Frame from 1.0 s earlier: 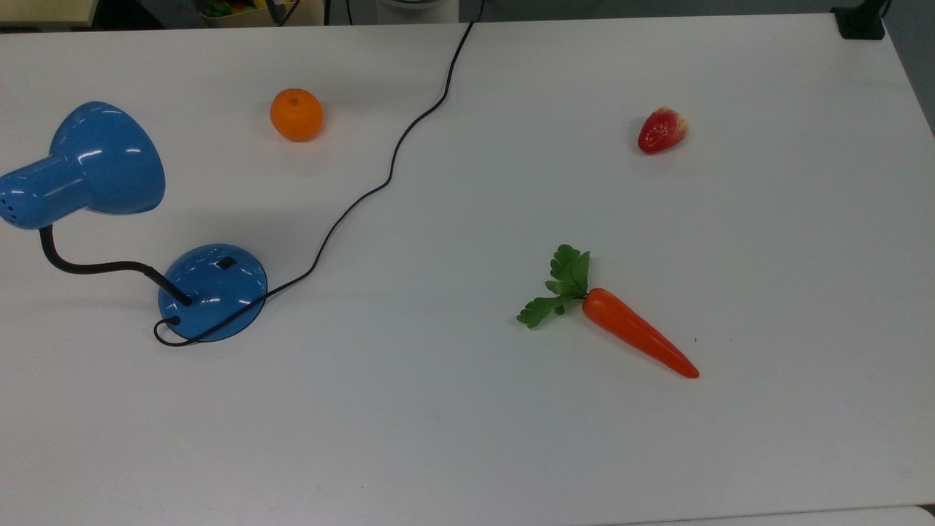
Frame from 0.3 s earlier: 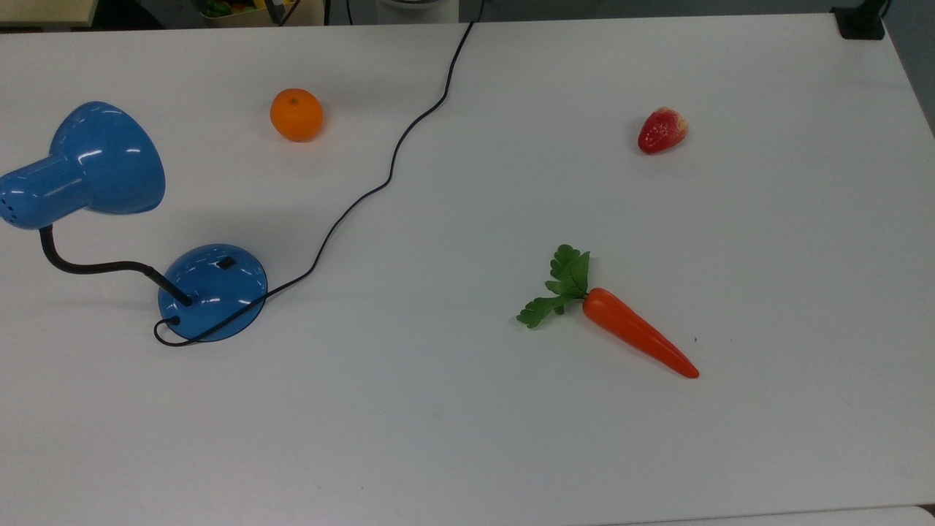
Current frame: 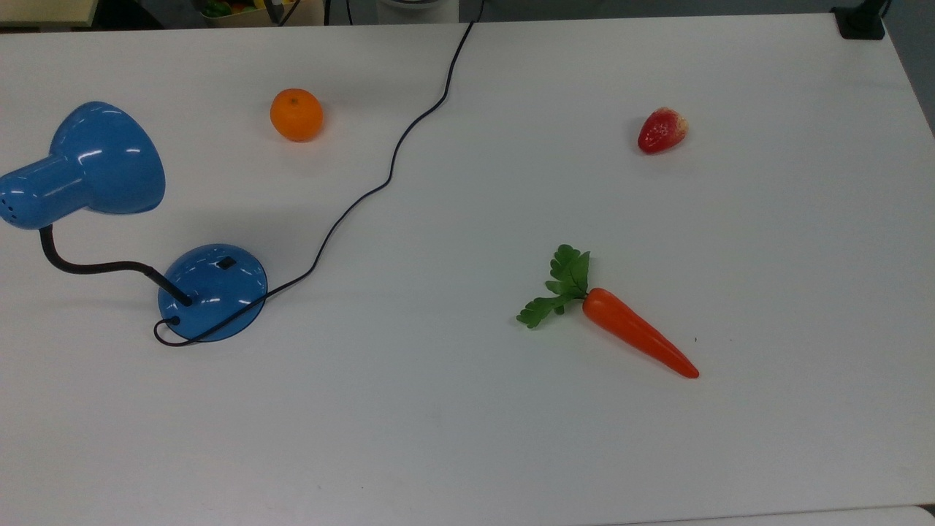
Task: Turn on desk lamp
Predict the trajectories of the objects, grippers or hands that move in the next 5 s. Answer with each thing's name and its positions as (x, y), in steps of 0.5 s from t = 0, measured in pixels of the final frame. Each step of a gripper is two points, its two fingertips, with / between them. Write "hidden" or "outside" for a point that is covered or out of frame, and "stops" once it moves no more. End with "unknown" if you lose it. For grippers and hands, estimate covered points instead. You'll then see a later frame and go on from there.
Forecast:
gripper: (203, 7)/(273, 18) (218, 16)/(257, 22) (226, 17)/(239, 20) (205, 37)/(214, 40) (205, 87)/(210, 89) (214, 144)/(218, 147) (221, 213)/(224, 215) (220, 240)/(221, 241) (221, 260)/(222, 260) (225, 264)/(226, 265) (228, 266)/(228, 266)

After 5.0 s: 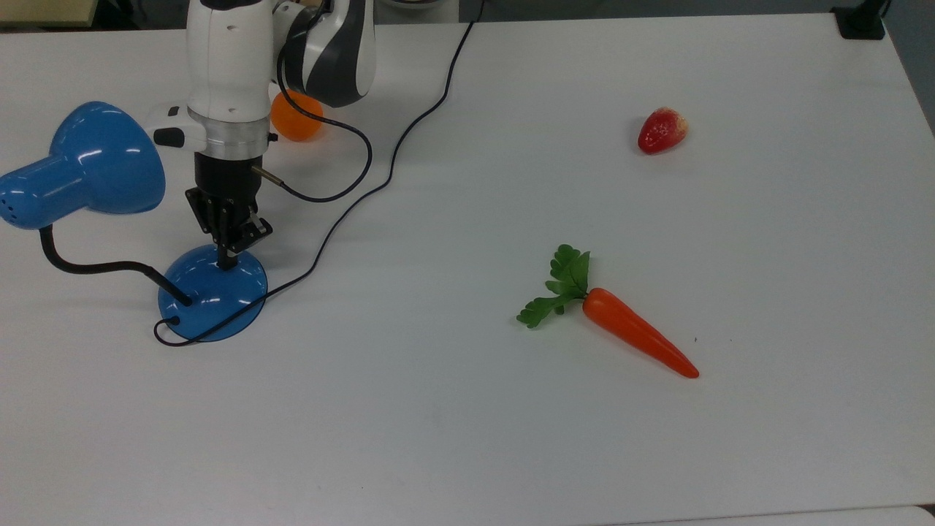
blue desk lamp: (134, 224) (134, 224) (134, 225) (129, 231) (125, 241) (124, 244) (121, 245) stops
gripper: (228, 266)/(228, 266) (228, 267)/(228, 268) (227, 268)/(228, 269) (222, 272)/(224, 273) (219, 282)/(220, 283) (218, 284)/(219, 284) (215, 283)/(216, 283) (203, 282)/(203, 283) (193, 284)/(193, 284) (185, 223)/(186, 224) (233, 138)/(249, 146)

